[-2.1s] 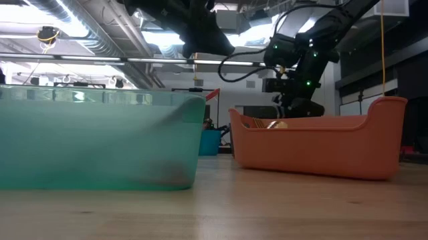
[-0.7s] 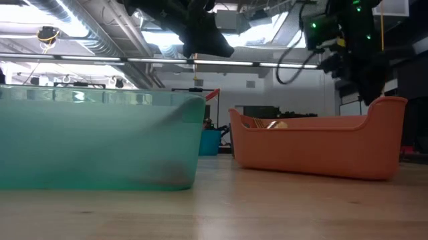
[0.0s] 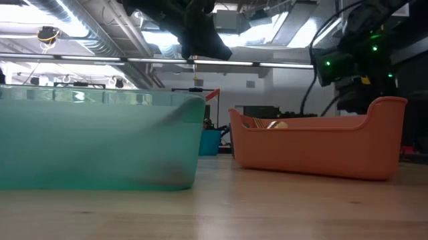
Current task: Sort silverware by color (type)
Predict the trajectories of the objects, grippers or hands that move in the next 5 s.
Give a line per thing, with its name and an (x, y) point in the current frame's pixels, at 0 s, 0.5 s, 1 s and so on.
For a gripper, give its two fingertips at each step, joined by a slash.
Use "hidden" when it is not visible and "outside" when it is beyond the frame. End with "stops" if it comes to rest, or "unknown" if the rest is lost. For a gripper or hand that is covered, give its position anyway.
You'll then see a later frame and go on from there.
robot's right gripper: (394, 138)/(387, 138) (394, 148)/(387, 147) (388, 152)/(381, 151) (397, 159)/(390, 158) (385, 154)/(379, 153) (386, 159)/(379, 158) (390, 163)/(383, 162) (386, 163)/(385, 162) (386, 161)/(385, 161) (376, 146)/(376, 146) (361, 121)/(361, 121)

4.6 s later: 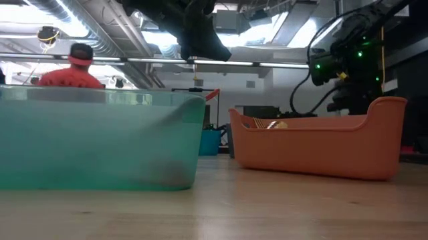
dark metal fork: hidden (330, 95) (305, 87) (279, 94) hidden hidden hidden hidden hidden hidden hidden
robot's left gripper: (227, 59)/(229, 57) (227, 59)/(229, 57) (227, 59)/(229, 56) (227, 59)/(229, 56) (227, 59)/(229, 56) (227, 59)/(229, 57) (227, 58)/(229, 56) (227, 59)/(228, 56) (227, 59)/(228, 56) (225, 60)/(227, 58) (198, 60)/(200, 58)
robot's right gripper: (375, 140)/(375, 140) (354, 115)/(354, 115) (309, 89)/(309, 89) (284, 103)/(284, 103) (282, 117)/(282, 117) (280, 130)/(280, 130) (275, 136)/(275, 136) (277, 136)/(274, 135) (277, 136)/(274, 135) (280, 134)/(277, 133) (269, 104)/(267, 103)

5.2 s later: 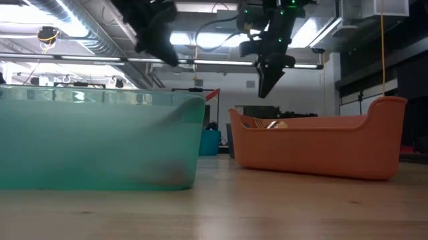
robot's left gripper: (177, 65)/(179, 64) (129, 86)/(132, 86) (111, 113)/(114, 114) (100, 138)/(103, 139) (93, 147)/(96, 148) (88, 152)/(91, 153) (95, 151)/(95, 151) (123, 132)/(123, 132) (167, 85)/(168, 85) (187, 56)/(187, 56) (187, 39)/(186, 39)
robot's right gripper: (263, 97)/(262, 97) (259, 96)/(258, 95) (258, 96)/(257, 95) (258, 96)/(257, 95) (256, 95)/(255, 95) (256, 95)/(255, 95) (256, 95)/(255, 95) (267, 95)/(266, 95) (283, 65)/(282, 65) (280, 51)/(281, 52) (236, 18)/(238, 25)

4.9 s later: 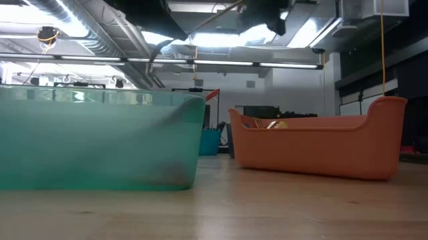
gold fork: (191, 32) (201, 49) (203, 53) (204, 53) (204, 53) (205, 54) (211, 57) (237, 64) (281, 51) (310, 70) (312, 104)
robot's left gripper: (186, 38)/(186, 38) (186, 59)/(186, 59) (185, 65)/(185, 65) (187, 63)/(187, 63) (188, 62)/(187, 62) (188, 62)/(187, 62) (190, 60)/(186, 62) (191, 55)/(188, 56) (187, 50)/(183, 51) stops
robot's right gripper: (243, 22)/(245, 28) (223, 29)/(226, 37) (210, 48)/(213, 57) (194, 52)/(198, 61) (191, 57)/(192, 58) (191, 57)/(192, 57) (198, 65)/(198, 66) (219, 72)/(219, 72) (270, 56)/(270, 56) (294, 82)/(294, 82) (293, 112)/(293, 112)

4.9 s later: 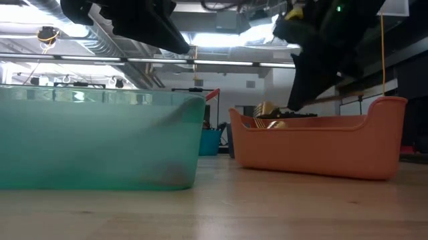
gold fork: (310, 103) (319, 107) (327, 111) hidden hidden hidden hidden hidden hidden hidden hidden
robot's left gripper: (187, 50)/(183, 51) (187, 50)/(183, 51) (187, 50)/(183, 51) (187, 50)/(183, 51) (187, 50)/(183, 51) (187, 50)/(183, 51) (187, 46)/(183, 46) (184, 16)/(182, 14) (156, 58)/(156, 58) (116, 90)/(113, 91) (111, 105)/(108, 105)
robot's right gripper: (291, 108)/(291, 108) (300, 120)/(300, 120) (301, 121)/(304, 122) (300, 121)/(305, 122) (300, 121)/(305, 122) (300, 121)/(305, 122) (296, 107)/(300, 109) (288, 48)/(291, 50) (279, 47)/(281, 49) (276, 51)/(278, 53) (277, 52)/(279, 53)

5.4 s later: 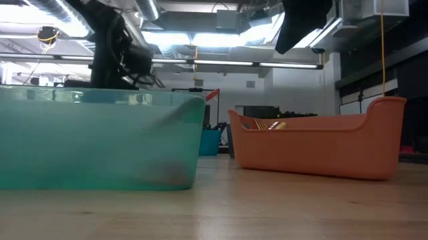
dark metal utensil: hidden hidden hidden hidden hidden hidden hidden hidden (183, 58) (216, 17) (222, 7)
robot's left gripper: (100, 124)/(96, 124) (91, 137)/(86, 137) (80, 147)/(74, 148) (84, 148)/(79, 148) (91, 151)/(85, 152) (87, 152)/(86, 153) (98, 145)/(97, 145) (124, 121)/(124, 121) (199, 51)/(199, 51) (219, 13)/(220, 12) outside
robot's right gripper: (278, 52)/(280, 54) (278, 52)/(280, 54) (278, 53)/(280, 54) (279, 53)/(280, 54) (279, 53)/(280, 54) (279, 53)/(280, 54) (285, 56)/(287, 57) (296, 58)/(297, 57) (260, 36)/(263, 37) (229, 2)/(233, 5) (226, 0)/(229, 3)

